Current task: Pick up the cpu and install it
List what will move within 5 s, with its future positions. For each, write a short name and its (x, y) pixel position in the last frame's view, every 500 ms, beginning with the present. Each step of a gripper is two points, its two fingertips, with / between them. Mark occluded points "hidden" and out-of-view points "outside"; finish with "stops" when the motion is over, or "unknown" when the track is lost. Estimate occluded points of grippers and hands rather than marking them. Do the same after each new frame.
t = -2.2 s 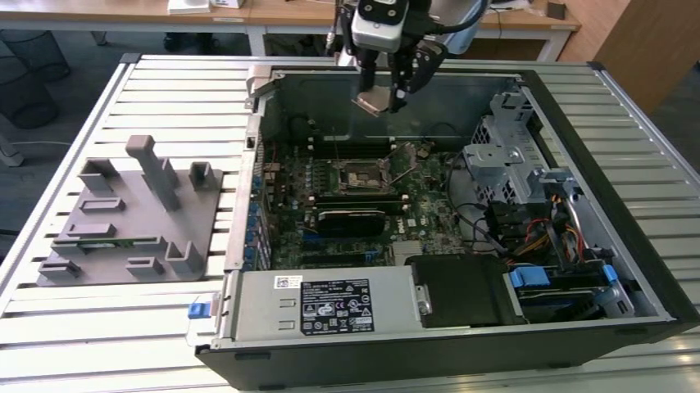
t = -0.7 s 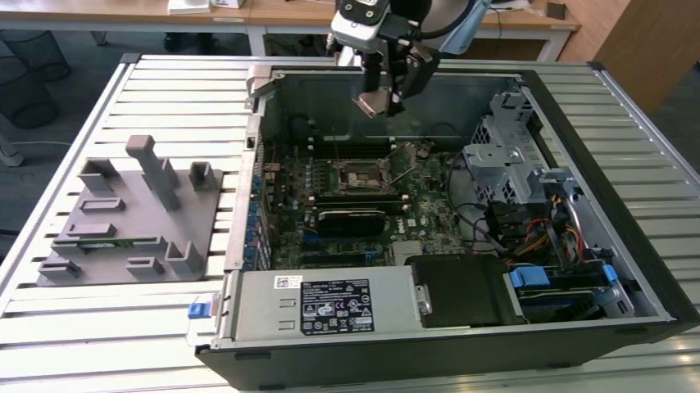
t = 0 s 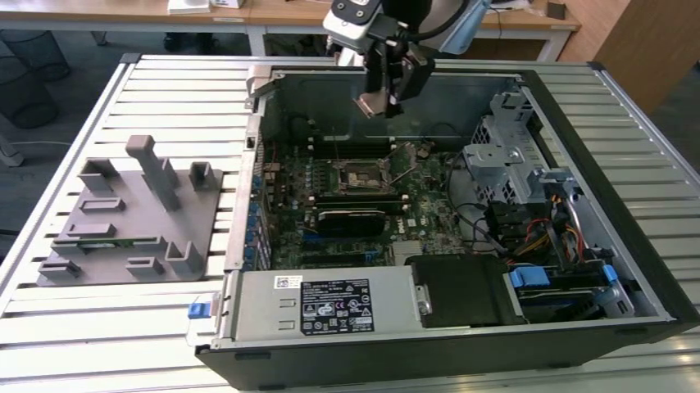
square silver CPU: (375, 103) (375, 104) (375, 106) (375, 109) (375, 111) (375, 115) (375, 118) (374, 122) (374, 125) stops
gripper: (389, 121)/(373, 101) (388, 123)/(375, 102) (386, 125)/(376, 104) (385, 128)/(378, 107) (384, 131)/(378, 110) (384, 133)/(378, 112) (383, 137)/(378, 116) (383, 141)/(377, 120) (382, 144)/(376, 123) stops

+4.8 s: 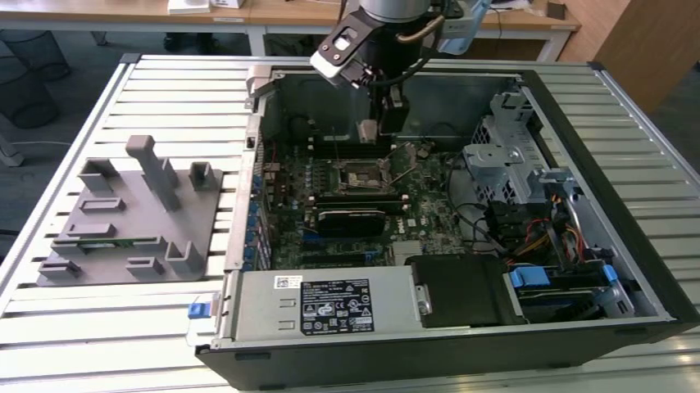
square silver CPU: (373, 130) (372, 133) (371, 136) (371, 140) (370, 143) (369, 146) (368, 149) (367, 152) (366, 155) stops
gripper: (381, 148)/(376, 127) (380, 151)/(375, 130) (379, 154)/(374, 133) (378, 157)/(374, 136) (377, 161)/(373, 140) (377, 164)/(373, 144) (373, 167)/(369, 146) (372, 169)/(368, 149) (371, 173)/(367, 153) (370, 176)/(366, 156) (369, 179)/(366, 159)

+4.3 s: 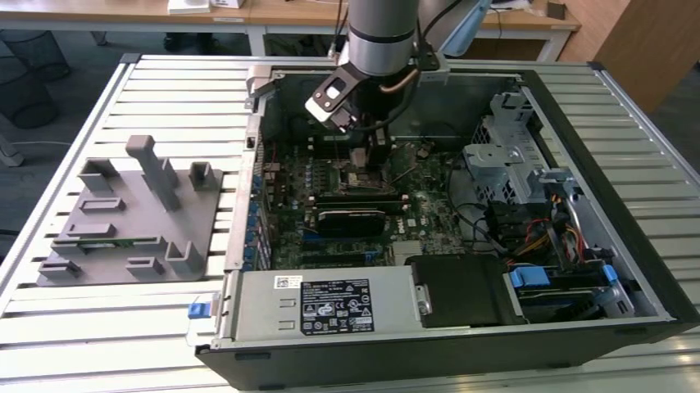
square silver CPU: (365, 157) (365, 160) (365, 162) (364, 164) (364, 165) (363, 166) (363, 168) stops
gripper: (370, 175)/(367, 155) (369, 178)/(366, 158) (369, 180)/(366, 160) (369, 181)/(366, 161) (368, 182)/(365, 162) (367, 183)/(365, 163) (367, 184)/(364, 164) stops

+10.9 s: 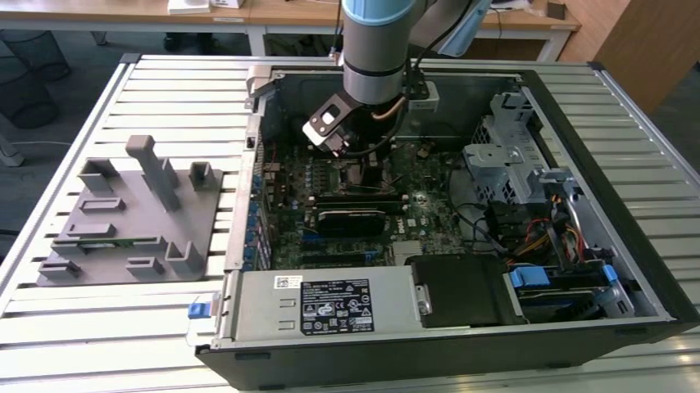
gripper: (365, 192)/(362, 170) (365, 192)/(363, 169) (366, 189)/(363, 167) (365, 185)/(363, 168) (365, 179)/(364, 171) (365, 174)/(365, 173) stops

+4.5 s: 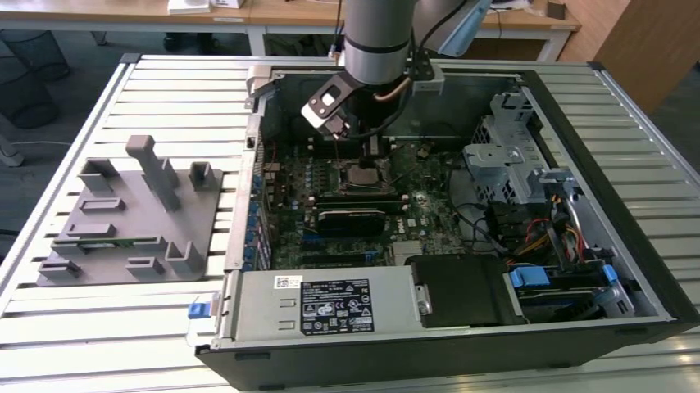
gripper: (365, 171)/(365, 171) (365, 170)/(365, 170) (366, 167)/(366, 167) (366, 165)/(366, 165) (366, 161)/(366, 161) (367, 155)/(367, 155) (368, 151)/(368, 151) (368, 151)/(368, 151) (368, 152)/(368, 151) (370, 152)/(370, 152) (374, 152)/(374, 152)

